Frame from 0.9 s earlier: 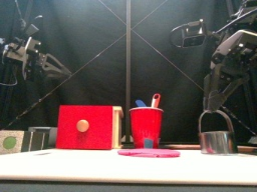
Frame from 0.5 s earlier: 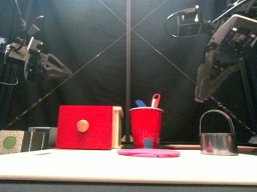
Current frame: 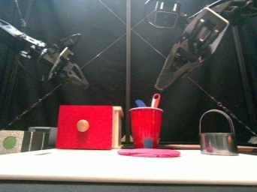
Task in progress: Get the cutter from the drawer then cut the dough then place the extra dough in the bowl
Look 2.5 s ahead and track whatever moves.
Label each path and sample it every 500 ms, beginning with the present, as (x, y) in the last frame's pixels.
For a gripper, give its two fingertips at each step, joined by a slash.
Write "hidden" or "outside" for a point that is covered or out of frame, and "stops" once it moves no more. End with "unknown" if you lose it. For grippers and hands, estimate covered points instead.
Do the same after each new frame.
red drawer with wooden knob: (86, 127) (86, 127) (86, 127) (86, 127) (89, 128) (94, 128)
left gripper: (86, 88)/(88, 85) (100, 105)/(103, 103) (101, 105)/(104, 104) stops
right gripper: (159, 90)/(155, 88) (114, 105)/(110, 102) (99, 114)/(95, 111) (84, 123)/(81, 120) (83, 127)/(80, 125) (90, 128)/(87, 126)

